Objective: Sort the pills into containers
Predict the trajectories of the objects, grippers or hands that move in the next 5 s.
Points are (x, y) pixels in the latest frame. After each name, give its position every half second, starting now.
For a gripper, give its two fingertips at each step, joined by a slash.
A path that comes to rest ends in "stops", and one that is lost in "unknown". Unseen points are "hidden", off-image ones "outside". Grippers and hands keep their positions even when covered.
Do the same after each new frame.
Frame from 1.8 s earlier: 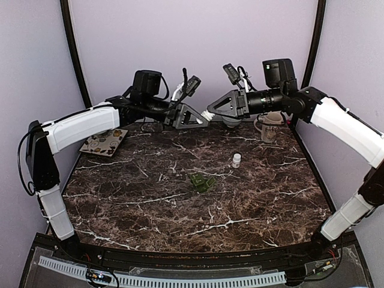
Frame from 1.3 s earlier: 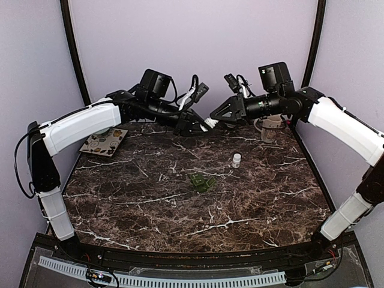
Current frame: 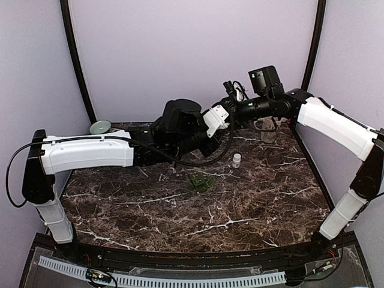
small white pill bottle: (220, 128) (219, 125) (216, 124) (216, 124) (212, 121) (207, 118) (213, 124) (217, 133) stops
robot's left gripper: (219, 125)/(225, 131) (220, 122)/(225, 128) (216, 121)/(222, 127) (213, 126)/(219, 132) (214, 129)/(219, 134) (207, 124)/(210, 127) (217, 139)/(217, 142) (218, 142)/(218, 144) stops
robot's right gripper: (206, 117)/(213, 122) (209, 114)/(217, 119) (210, 113)/(218, 119) (212, 114)/(221, 120) (215, 112)/(225, 118) (225, 107)/(232, 110) (225, 114)/(231, 115) (226, 114)/(230, 116) (224, 122)/(227, 123) (221, 128)/(224, 129) (220, 130)/(221, 131)

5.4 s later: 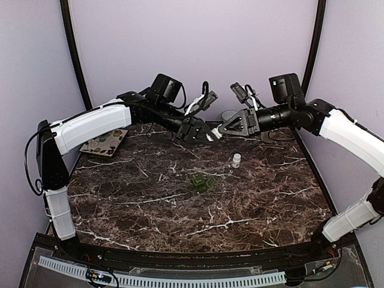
robot's left gripper: (218, 142)/(218, 143) (216, 140)/(219, 144) (213, 140)/(217, 145) (212, 133)/(217, 139) (224, 136)/(229, 142) (213, 133)/(217, 138) (219, 136)/(220, 139) (217, 146)/(217, 147) (219, 146)/(218, 146) stops
robot's right gripper: (219, 130)/(221, 131) (217, 130)/(220, 132) (215, 132)/(218, 135) (214, 126)/(218, 130) (212, 120)/(218, 127) (223, 115)/(229, 121) (226, 118)/(232, 122) (229, 115)/(232, 118) (223, 127)/(226, 130) (220, 130)/(222, 131) (219, 129)/(220, 130)

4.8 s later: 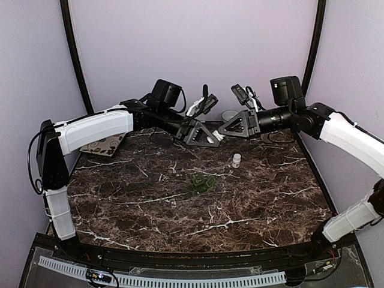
small white pill bottle: (217, 136) (217, 132) (216, 129) (214, 129) (219, 129) (235, 139) (246, 154) (252, 166) (252, 167) (252, 167) hidden
robot's left gripper: (219, 146)/(218, 145) (218, 138)/(220, 140) (214, 133)/(219, 139) (211, 125)/(224, 138) (197, 132)/(212, 146) (181, 139)/(198, 151) (172, 163)/(188, 172) (169, 172)/(186, 179) (168, 176)/(185, 183) (167, 177)/(183, 182) (176, 173)/(190, 176)
robot's right gripper: (219, 131)/(220, 132) (217, 125)/(219, 127) (216, 125)/(219, 128) (212, 127)/(215, 130) (218, 125)/(221, 127) (237, 134)/(242, 134) (252, 153)/(257, 153) (253, 164)/(257, 163) (249, 164)/(258, 164) (250, 157)/(262, 157) (248, 148)/(256, 148)

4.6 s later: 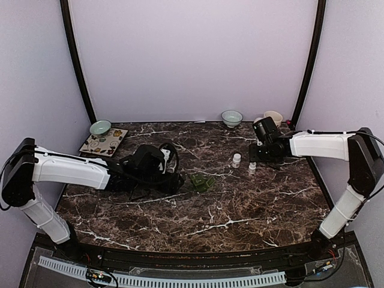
robot's left gripper: (167, 177)/(183, 181) (178, 172)/(191, 173) (186, 173)/(195, 173) (188, 176)/(197, 177) (188, 178)/(197, 179) stops
robot's right gripper: (251, 155)/(263, 155) (246, 150)/(253, 150) (231, 166)/(233, 166) (223, 174)/(224, 174) (219, 177)/(220, 178) (216, 179)/(218, 179) (210, 178)/(211, 178) (203, 181)/(207, 181) (202, 185)/(207, 185) (198, 186)/(205, 187) (201, 187)/(208, 187)

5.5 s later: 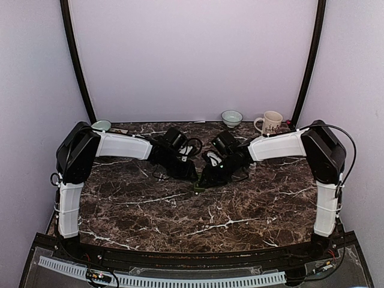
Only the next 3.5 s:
robot's left gripper: (191, 179)/(196, 179) (192, 179)/(197, 179) (194, 180)/(198, 180) (190, 179)/(197, 179) (184, 175)/(194, 176) (178, 158)/(190, 159) (139, 127)/(154, 128) (115, 135)/(132, 135)
robot's right gripper: (200, 186)/(207, 186) (196, 188)/(204, 188) (197, 188)/(204, 188) (197, 187)/(204, 188) (198, 183)/(207, 183) (200, 176)/(210, 175) (240, 130)/(252, 130) (273, 130)/(292, 132)

